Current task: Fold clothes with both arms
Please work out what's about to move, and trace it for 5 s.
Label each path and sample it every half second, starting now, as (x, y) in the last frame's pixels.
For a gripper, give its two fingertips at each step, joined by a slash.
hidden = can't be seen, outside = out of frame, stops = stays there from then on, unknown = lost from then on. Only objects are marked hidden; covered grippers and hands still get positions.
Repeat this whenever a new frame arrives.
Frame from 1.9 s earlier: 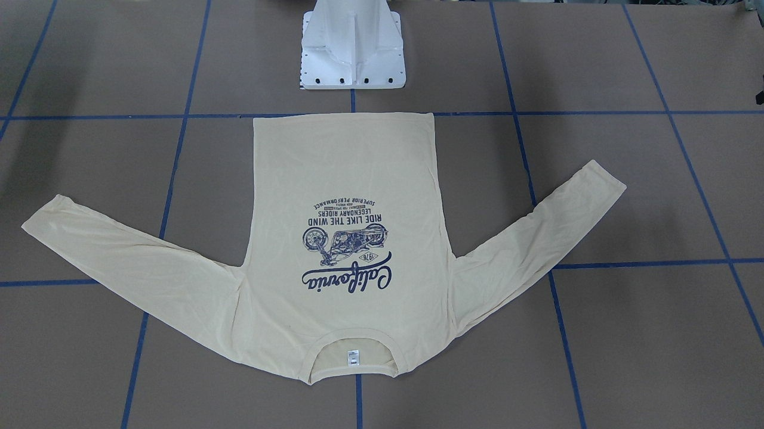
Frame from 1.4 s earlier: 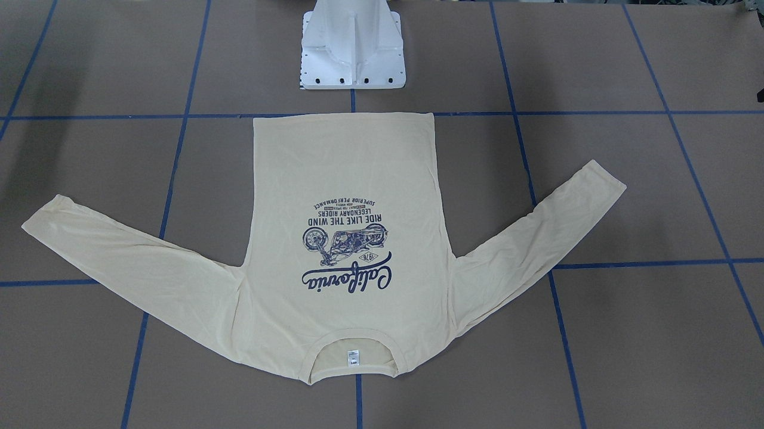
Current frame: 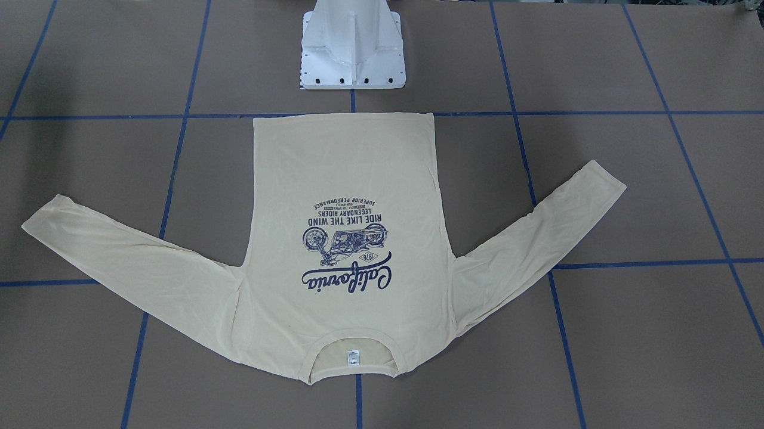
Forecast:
cream long-sleeve printed shirt: (341, 251) (341, 251) (341, 251) (341, 251) (341, 251) (341, 251) (341, 251) (341, 251) (342, 251) (348, 251) (357, 251)
robot's right gripper: outside outside (7, 213)/outside (29, 217)/outside (36, 218)/(6, 218) (40, 221)/(12, 221) (44, 227)/(19, 228) (43, 232)/(26, 232) (40, 229)/(39, 229) (92, 228)/(91, 228) (226, 234)/(225, 234)

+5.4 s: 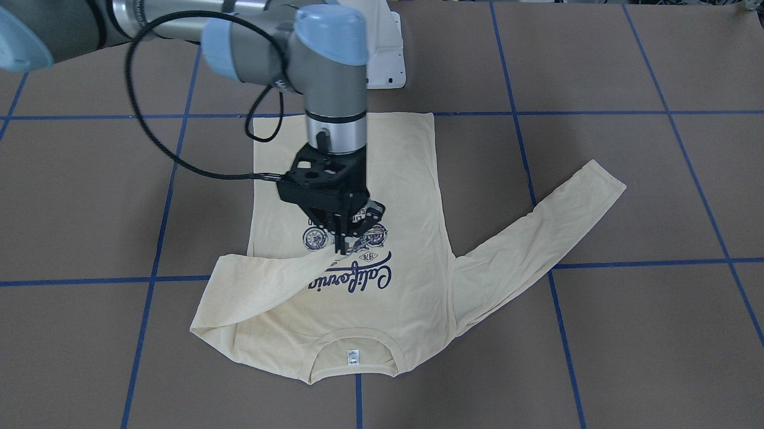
robot's left gripper: outside outside outside outside (754, 184)/(698, 158) (683, 178)/(635, 161) (633, 171)/(591, 159) (616, 167)/(579, 155) (609, 167)/(580, 157) (608, 169)/(582, 161) (605, 170)/(584, 163)
robot's right gripper: (341, 251)/(340, 251) (437, 263)/(435, 262) (494, 260)/(457, 248) (463, 276)/(407, 255) (323, 264)/(266, 250) (134, 204)/(73, 202) (16, 169)/outside outside stops

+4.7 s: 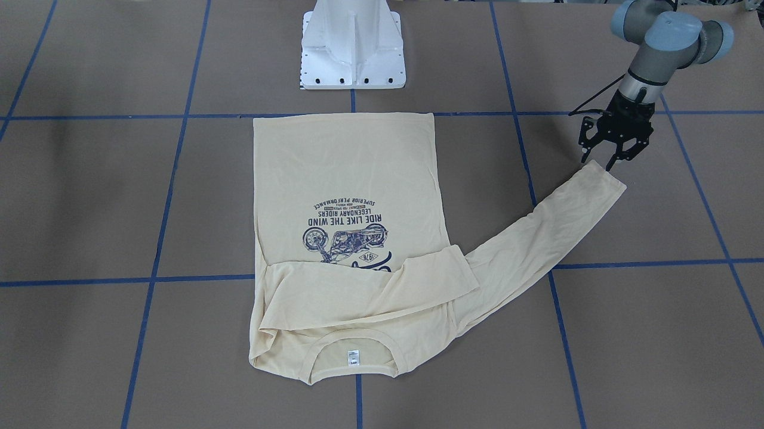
robot's left gripper: (607, 170)/(583, 162) (603, 169)/(586, 163) (603, 169)/(586, 163) (598, 168)/(590, 166) (590, 165)/(590, 165) (584, 170)/(584, 170) (604, 191)/(580, 180) (621, 188)/(591, 175) (622, 184)/(593, 172) (619, 185)/(591, 172) (609, 183)/(582, 170)

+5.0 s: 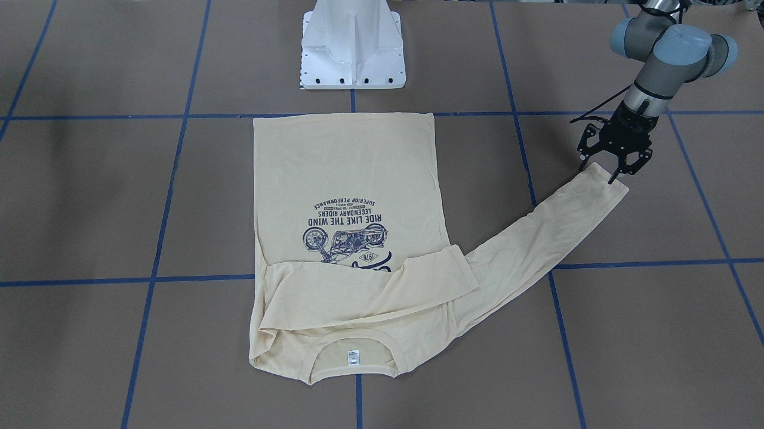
cream long-sleeve printed shirt: (370, 248) (370, 248) (370, 248) (370, 248) (370, 248) (369, 248) (366, 249) (361, 248) (355, 248) stops
robot's left gripper: (609, 182)/(582, 170) (605, 181)/(580, 169) (600, 180)/(583, 172) (597, 180)/(584, 173) (588, 175)/(588, 175) (569, 169)/(569, 169) (518, 197)/(518, 197) (446, 203)/(446, 202) (354, 234)/(354, 234) (268, 244)/(264, 243) (262, 244)/(222, 235)

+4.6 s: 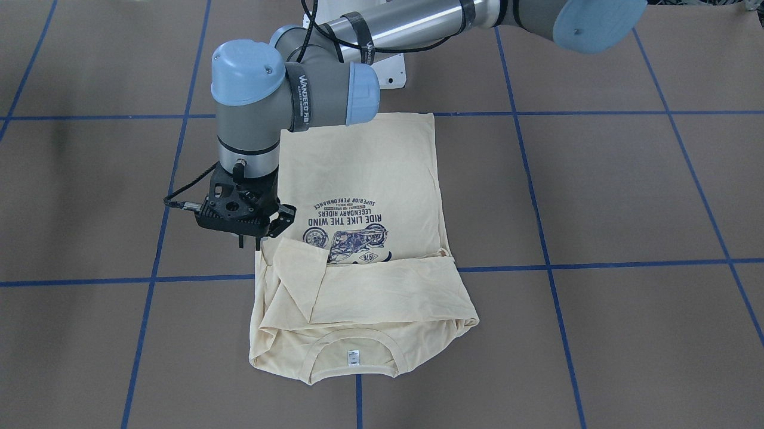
robot's left gripper: (259, 245)/(249, 243) (273, 244)/(225, 231) (347, 224)/(304, 203) (428, 183)/(388, 162) (439, 149)/(402, 136) (440, 127)/(406, 120) (440, 126)/(416, 122) (431, 123)/(421, 121) (426, 110)/(426, 110) (426, 95)/(426, 94) (425, 98)/(424, 97)
robot's right gripper: outside outside (33, 154)/outside (137, 136)/(95, 134) (196, 113)/(157, 110) (214, 105)/(176, 102) (215, 105)/(176, 102) (215, 105)/(176, 102) (219, 107)/(181, 103) (242, 119)/(211, 116) (250, 118)/(225, 116)

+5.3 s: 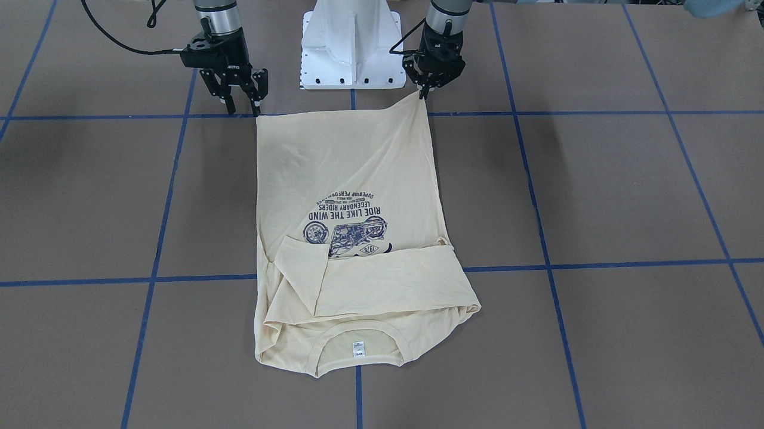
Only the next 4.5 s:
cream long-sleeve printed shirt: (355, 241) (355, 241) (355, 241) (355, 238) (355, 234) (355, 229) (349, 191) (342, 149) (345, 174) (348, 199)
robot's left gripper: (423, 98)/(423, 98) (422, 96)/(422, 96) (422, 96)/(422, 96) (423, 96)/(422, 96) (423, 96)/(422, 96) (422, 91)/(421, 91) (420, 51)/(419, 50) (427, 27)/(426, 27) (418, 107)/(417, 107) (446, 158)/(445, 157)
robot's right gripper: (257, 117)/(233, 115) (263, 121)/(244, 119) (263, 122)/(245, 120) (265, 124)/(249, 123) (263, 123)/(259, 123) (262, 117)/(261, 117) (254, 42)/(253, 42) (241, 10)/(241, 10) (257, 86)/(256, 86) (244, 137)/(243, 137)

